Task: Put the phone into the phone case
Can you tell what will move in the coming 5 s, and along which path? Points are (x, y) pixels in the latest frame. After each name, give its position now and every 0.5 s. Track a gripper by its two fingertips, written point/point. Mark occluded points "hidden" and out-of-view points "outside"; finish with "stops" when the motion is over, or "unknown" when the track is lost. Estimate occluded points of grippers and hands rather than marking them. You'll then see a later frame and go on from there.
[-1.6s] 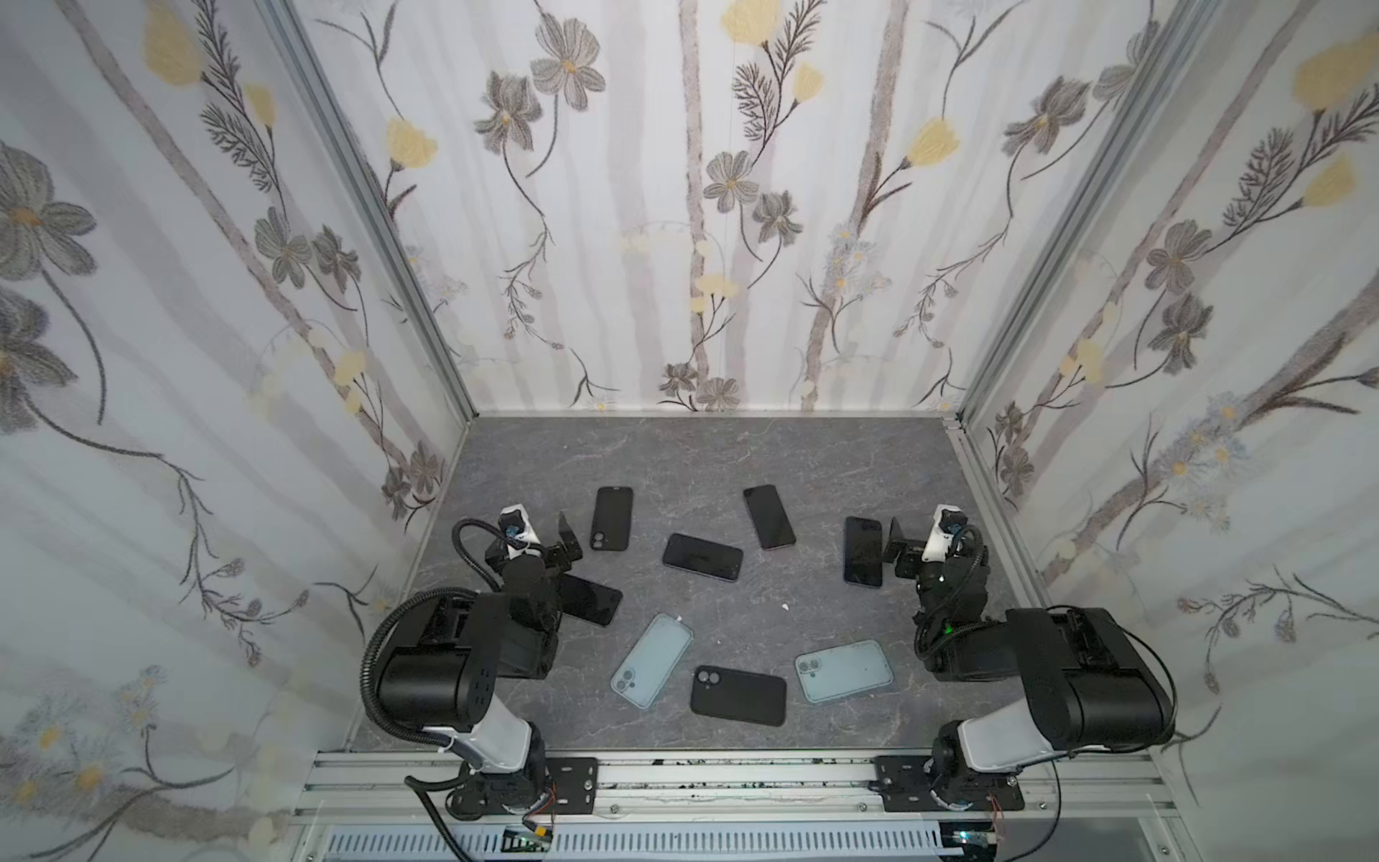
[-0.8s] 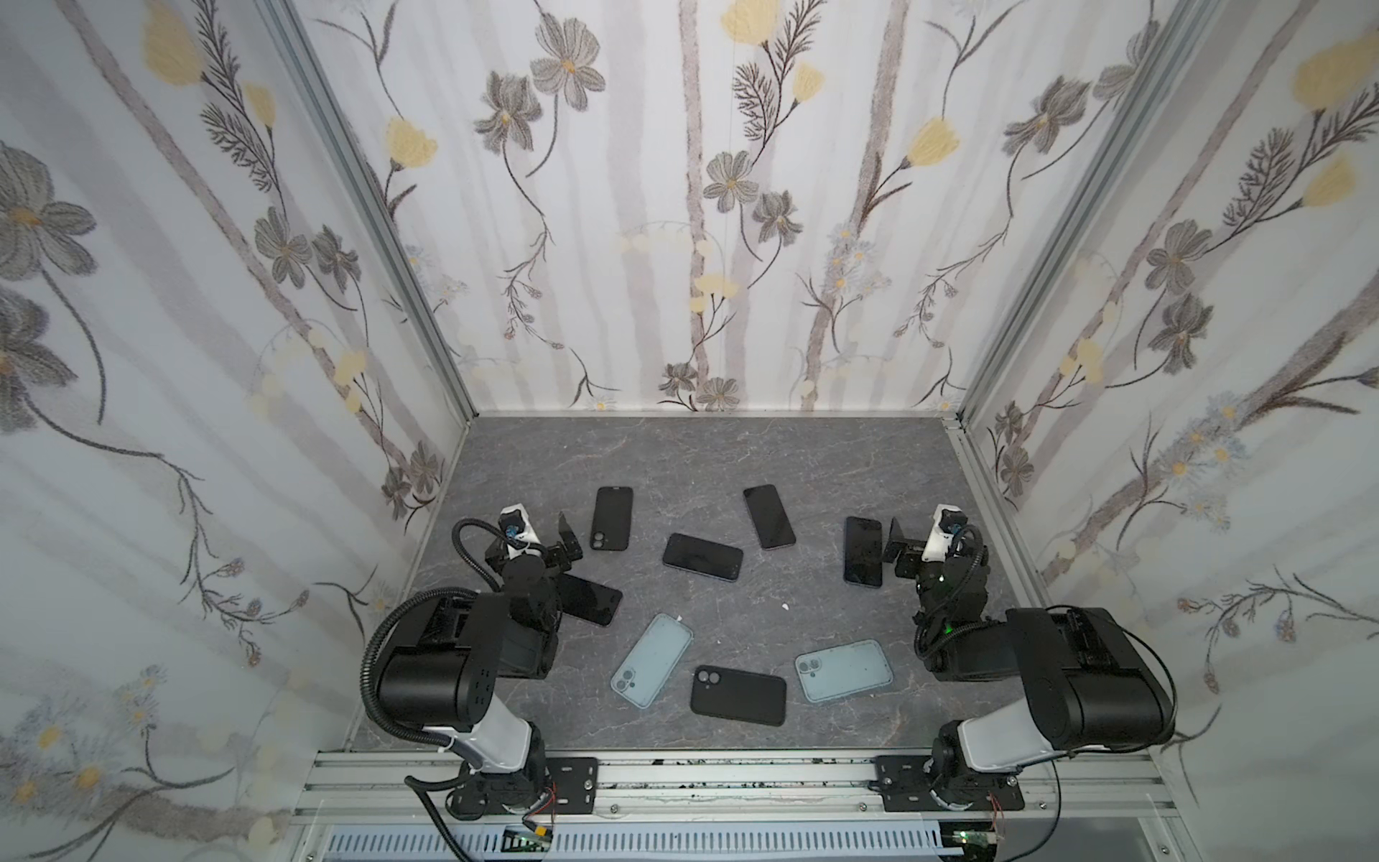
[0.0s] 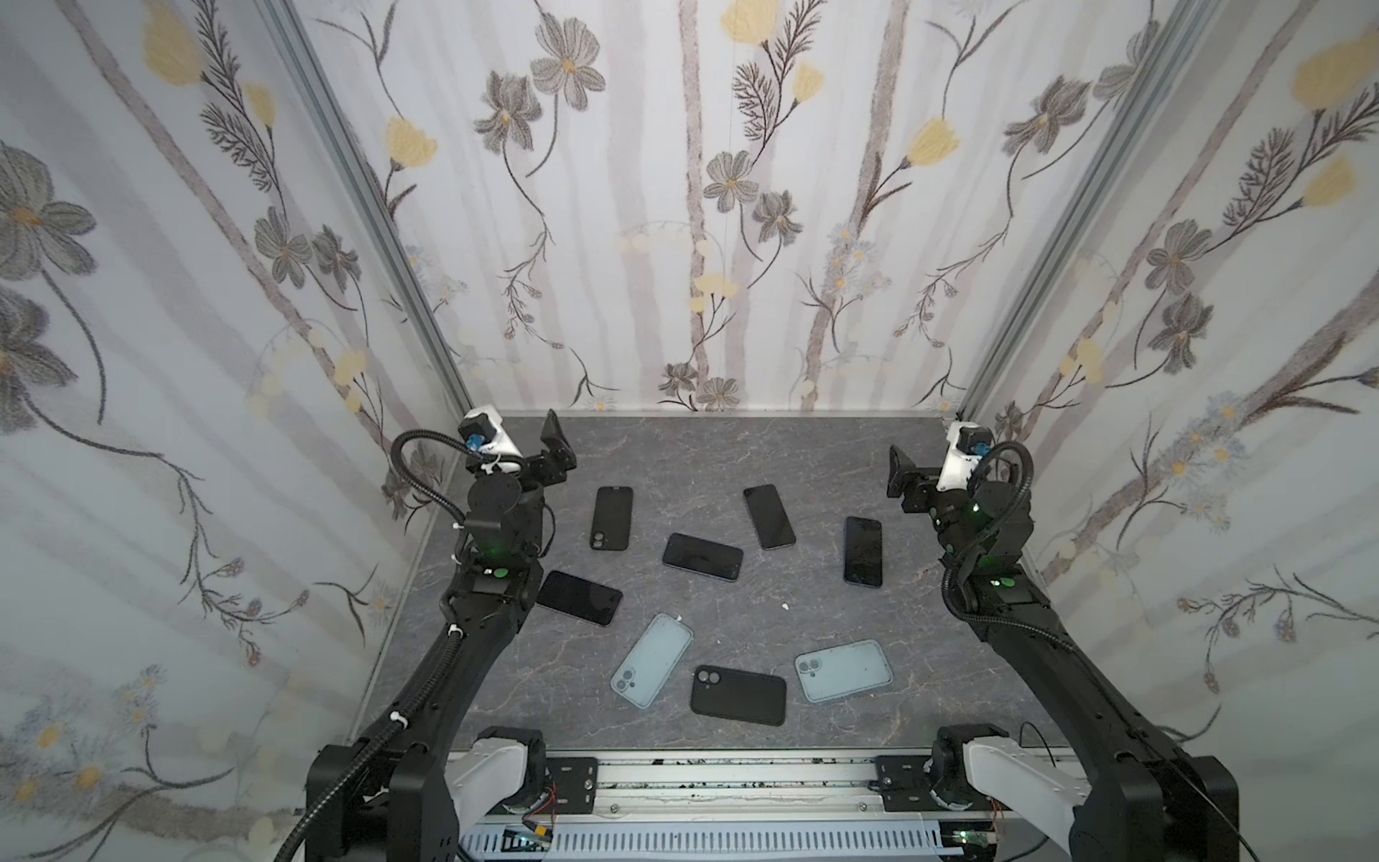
robot's left gripper: (496, 433)/(548, 417) (624, 475)/(671, 496) (586, 504)/(642, 525) (565, 504)/(625, 518) stops
robot's right gripper: (894, 449)/(946, 449) (768, 548)/(799, 514) (730, 597)/(747, 539) (705, 569)/(722, 518) (700, 557)/(716, 511) (703, 554)/(720, 511) (701, 568)/(717, 526) (698, 569)/(713, 530) (697, 571)/(711, 533) stops

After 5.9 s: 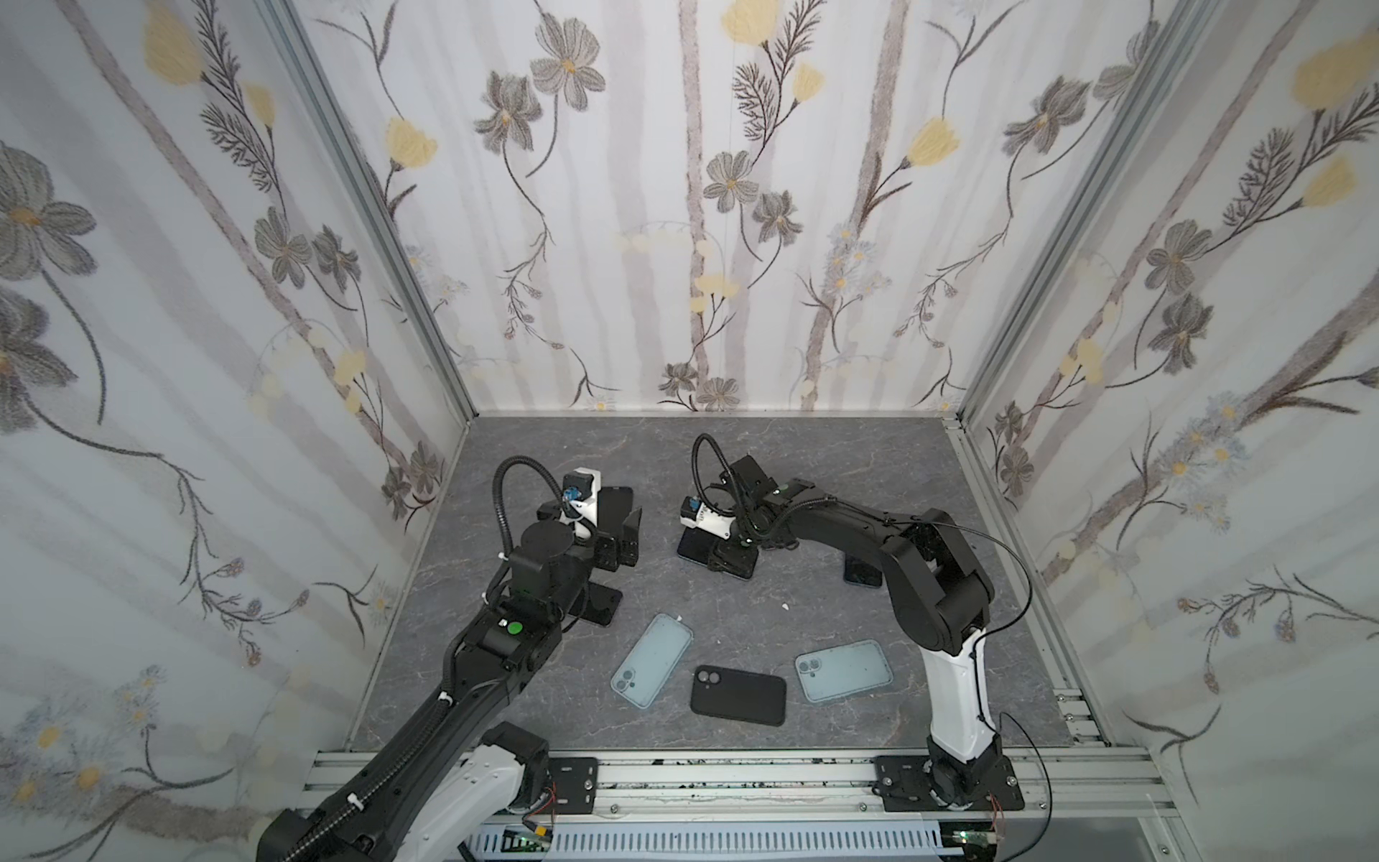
black phone with blue edge: (717, 552) (728, 543) (711, 537) (700, 526) (699, 522) (699, 518) (694, 507) (678, 466) (676, 429) (682, 443) (685, 453)
robot's left gripper: (577, 498)/(636, 510) (633, 473)/(674, 473) (658, 490)/(676, 485) (666, 500)/(683, 495) (672, 503)/(683, 500) (677, 501)/(679, 500) (665, 497)/(667, 496) (641, 465)/(642, 465) (631, 430)/(631, 431) (632, 441)/(632, 443) (631, 447)/(631, 449)
robot's right gripper: (712, 565)/(722, 539) (722, 557)/(733, 530) (705, 550)/(717, 522) (696, 540)/(709, 511) (695, 534)/(709, 504) (694, 531)/(708, 501) (685, 522)/(712, 476) (730, 448)/(759, 413) (755, 447)/(768, 423) (729, 451)/(732, 437) (720, 454)/(720, 452)

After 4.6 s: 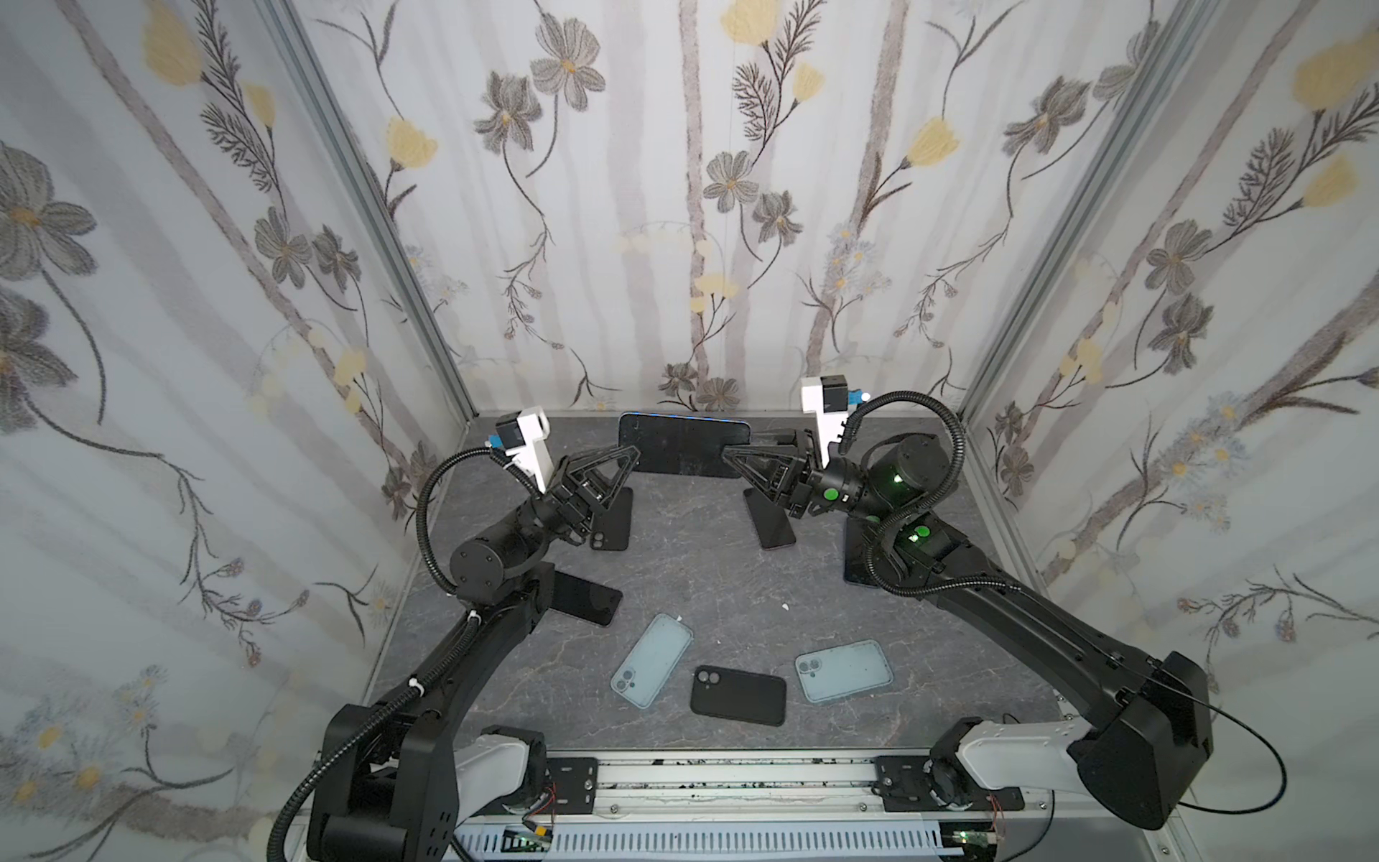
black phone with blue edge: (683, 446) (685, 455) (729, 454) (773, 453) (795, 458) (802, 463) (804, 472) (797, 476) (795, 479) (789, 482) (784, 485)
black phone case: (612, 517) (612, 517) (612, 517) (612, 517) (612, 517) (613, 518) (621, 520) (650, 531) (674, 543) stops
robot's left gripper: (632, 442)/(632, 444) (630, 444)/(630, 452) (571, 441)/(603, 420) (595, 477)/(634, 453) (620, 490)/(652, 478) (630, 498)/(664, 491) (643, 501)/(679, 498) (684, 514)/(718, 522) (702, 527)/(735, 541) (653, 557)/(672, 558) (639, 568)/(654, 567)
robot's right gripper: (724, 453)/(725, 443) (722, 455)/(722, 453) (761, 448)/(762, 446) (805, 457)/(807, 456) (819, 465)/(821, 464) (825, 473)/(827, 473) (826, 482)/(828, 481) (814, 486)/(816, 485) (819, 484)/(821, 483) (816, 486)/(818, 485) (807, 488)/(809, 487)

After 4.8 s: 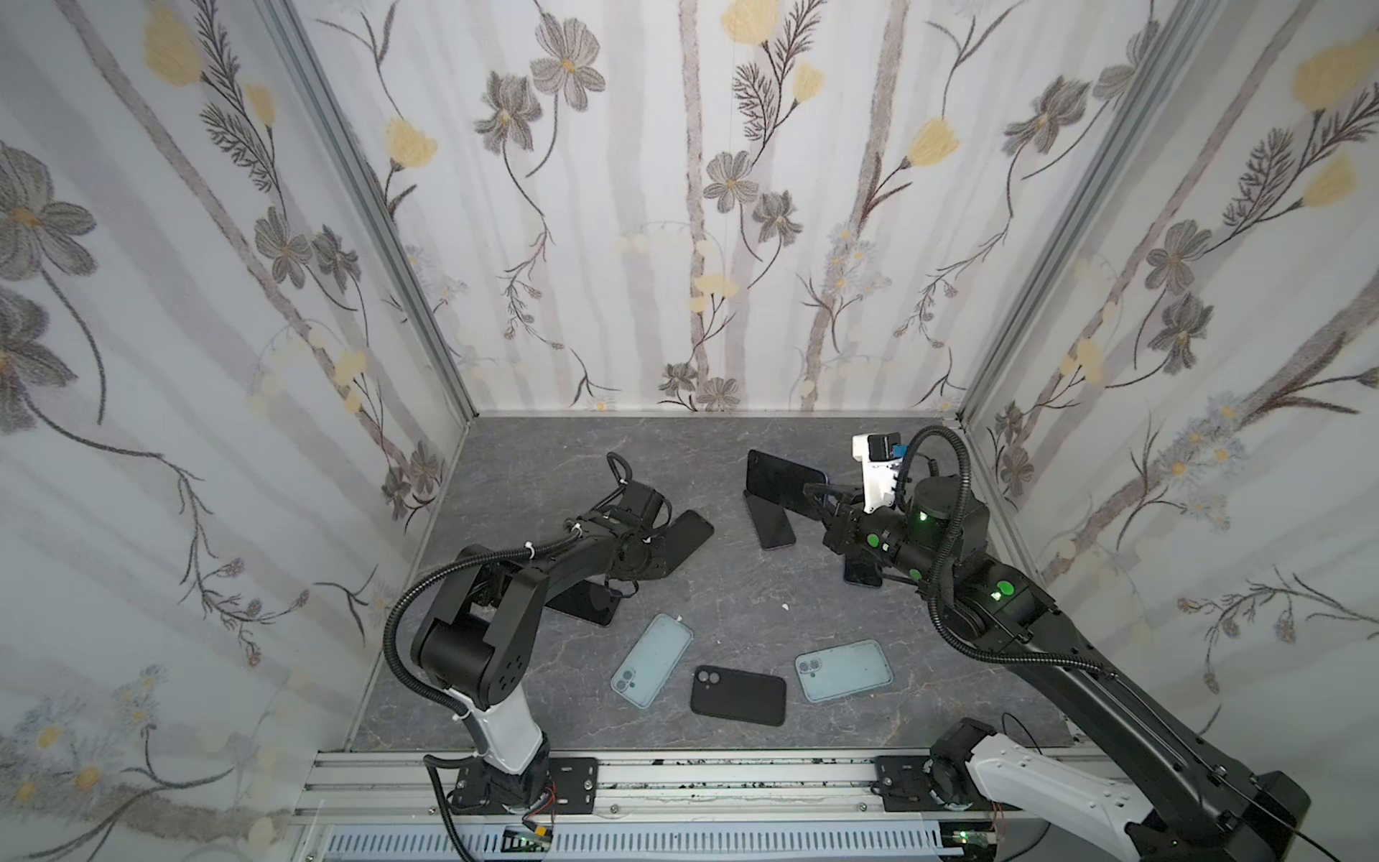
black phone with blue edge: (784, 485) (783, 485) (782, 485) (781, 486) (778, 490) (776, 490) (746, 505) (732, 517) (724, 527) (715, 537) (710, 537)
robot's left gripper: (642, 568)/(657, 567) (642, 560)/(653, 559) (644, 557)/(651, 557) (647, 553)/(653, 553) (655, 549)/(659, 549) (654, 528)/(670, 528) (635, 509)/(655, 506) (641, 500)/(665, 498) (654, 504)/(677, 501) (659, 515)/(682, 513) (662, 524)/(684, 520)
robot's right gripper: (806, 487)/(808, 487) (807, 487)/(809, 487) (802, 486)/(804, 486) (800, 489)/(802, 488) (797, 492)/(799, 492) (796, 488)/(798, 488) (762, 500)/(764, 500) (737, 520)/(738, 520) (729, 525)/(731, 525) stops

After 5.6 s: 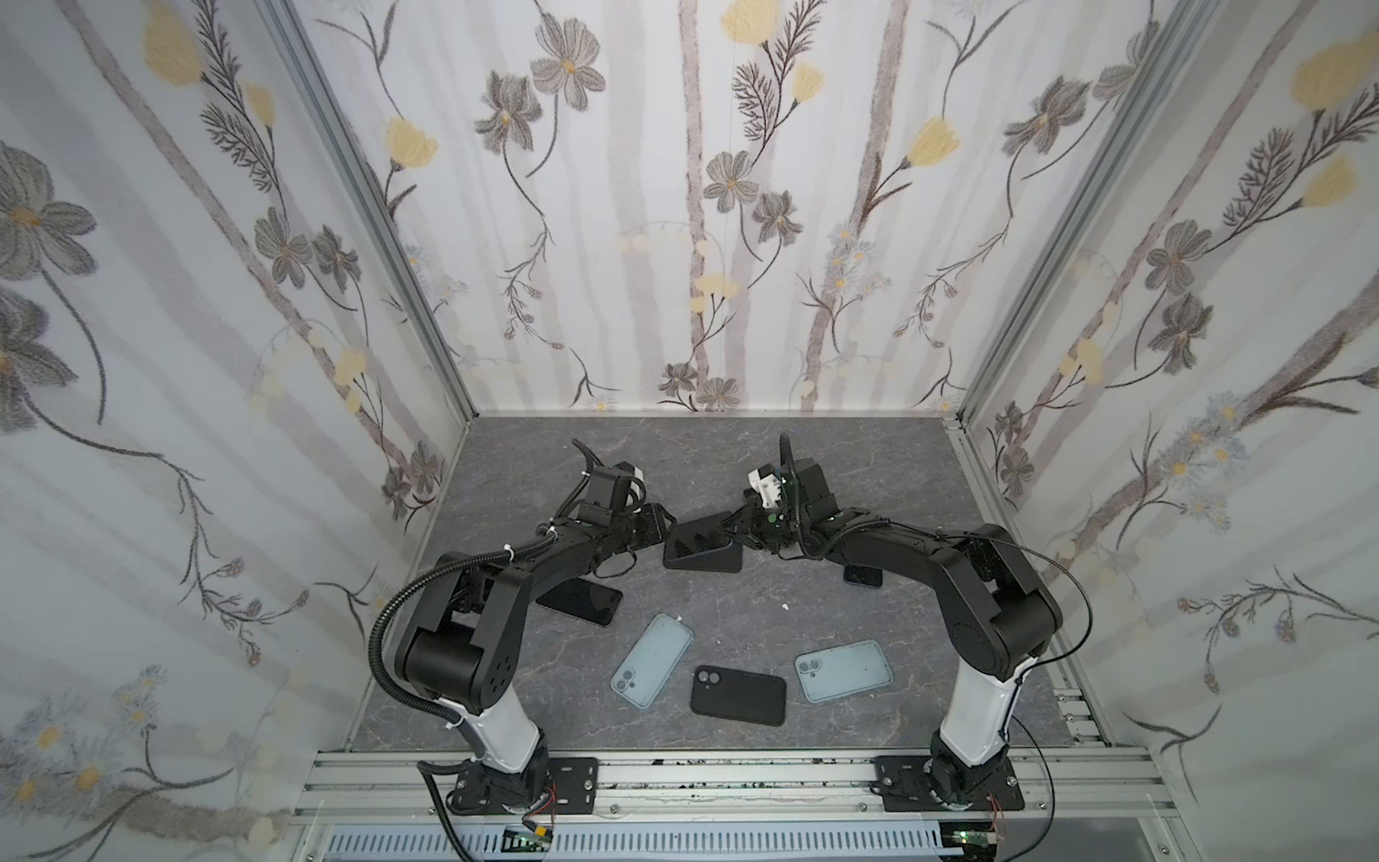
robot's right gripper: (718, 527)/(719, 528) (720, 535)/(721, 536) (724, 539)/(725, 540) (720, 539)/(721, 540) (718, 539)/(719, 540) (718, 539)/(719, 540) (719, 541)/(727, 545) (728, 539)/(742, 544) (736, 549)/(740, 550) stops

